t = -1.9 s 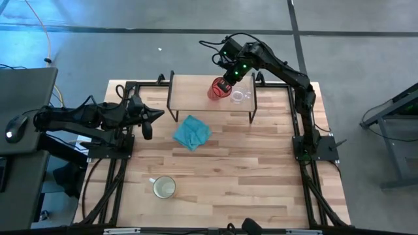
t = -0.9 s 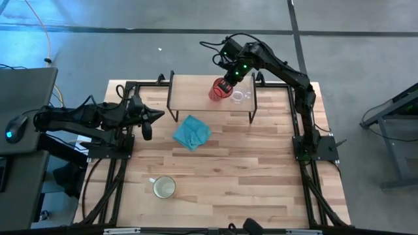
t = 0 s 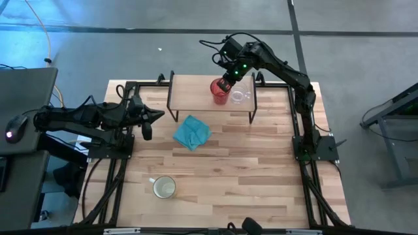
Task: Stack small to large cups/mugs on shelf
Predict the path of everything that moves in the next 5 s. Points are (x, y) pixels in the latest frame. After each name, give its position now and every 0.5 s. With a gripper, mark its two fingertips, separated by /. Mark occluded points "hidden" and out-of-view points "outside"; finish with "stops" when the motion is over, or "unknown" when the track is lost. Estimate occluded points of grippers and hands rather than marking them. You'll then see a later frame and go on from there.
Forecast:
robot's left gripper: (165, 112)/(165, 112) (165, 113)/(165, 113) (165, 113)/(165, 113) (165, 113)/(165, 113) (165, 114)/(165, 114) (165, 114)/(165, 114) (165, 115)/(165, 115) (165, 115)/(165, 115) (163, 127)/(163, 127) (162, 144)/(162, 144) (163, 170)/(163, 170)
robot's right gripper: (225, 83)/(226, 82) (223, 82)/(223, 81) (218, 84)/(219, 83) (219, 83)/(220, 82) (217, 81)/(218, 80) (216, 81)/(217, 80) (215, 81)/(217, 79) (221, 76)/(223, 74) (236, 97)/(237, 94) (238, 142)/(238, 139) (239, 150)/(240, 147)

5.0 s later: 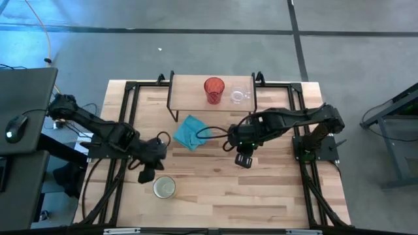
yellow mug with white handle: (163, 187) (163, 187) (163, 187) (163, 187) (163, 187) (163, 187) (163, 187) (163, 187) (164, 185) (172, 164) (180, 143)
robot's left gripper: (163, 170)/(163, 170) (160, 173)/(160, 174) (162, 173)/(162, 180) (162, 175)/(163, 182) (164, 172)/(165, 179) (164, 173)/(165, 179) (166, 173)/(166, 179) (166, 176)/(166, 180) (166, 174)/(166, 175) (174, 164)/(174, 164) (183, 141)/(183, 141)
robot's right gripper: (239, 150)/(240, 147) (240, 144)/(242, 141) (241, 144)/(242, 141) (241, 144)/(242, 140) (241, 143)/(243, 140) (241, 143)/(243, 140) (242, 144)/(243, 140) (242, 144)/(243, 140) (242, 145)/(244, 141) (244, 148)/(246, 144) (248, 158)/(249, 154)

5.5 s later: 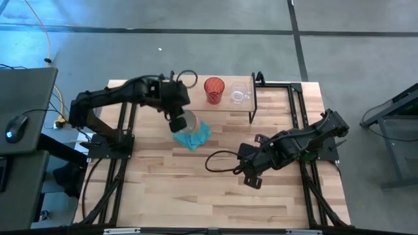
yellow mug with white handle: (187, 122) (190, 102) (187, 92) (185, 87) (186, 88) (189, 89) stops
robot's left gripper: (184, 113)/(184, 113) (187, 93)/(187, 93) (188, 81)/(188, 81) (182, 76)/(182, 76) (185, 79)/(185, 79) (185, 77)/(186, 79) (185, 77)/(186, 79) (184, 68)/(185, 70) (179, 70)/(180, 74) (169, 78)/(169, 82) (168, 84)/(166, 90)
robot's right gripper: (247, 166)/(248, 162) (244, 169)/(245, 165) (246, 170)/(247, 166) (246, 168)/(247, 164) (245, 166)/(246, 163) (245, 166)/(246, 163) (245, 166)/(246, 163) (246, 165)/(248, 161) (241, 141)/(242, 137) (251, 99)/(252, 94) (279, 89)/(279, 83)

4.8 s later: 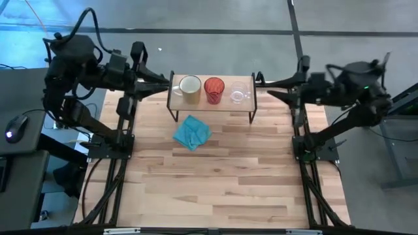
robot's left gripper: (169, 83)/(168, 88) (170, 88)/(170, 94) (149, 84)/(149, 89) (151, 93)/(151, 97) (149, 98)/(149, 101) (158, 109)/(159, 112) (165, 120)/(166, 123) (164, 121)/(164, 124) (164, 125)/(165, 128) (167, 136)/(166, 139) (165, 133)/(165, 136)
robot's right gripper: (266, 91)/(267, 86) (296, 88)/(296, 83) (305, 88)/(305, 83) (305, 88)/(305, 84) (294, 97)/(294, 93) (285, 112)/(285, 108) (268, 127)/(268, 124) (266, 133)/(266, 129) (264, 137)/(264, 133) stops

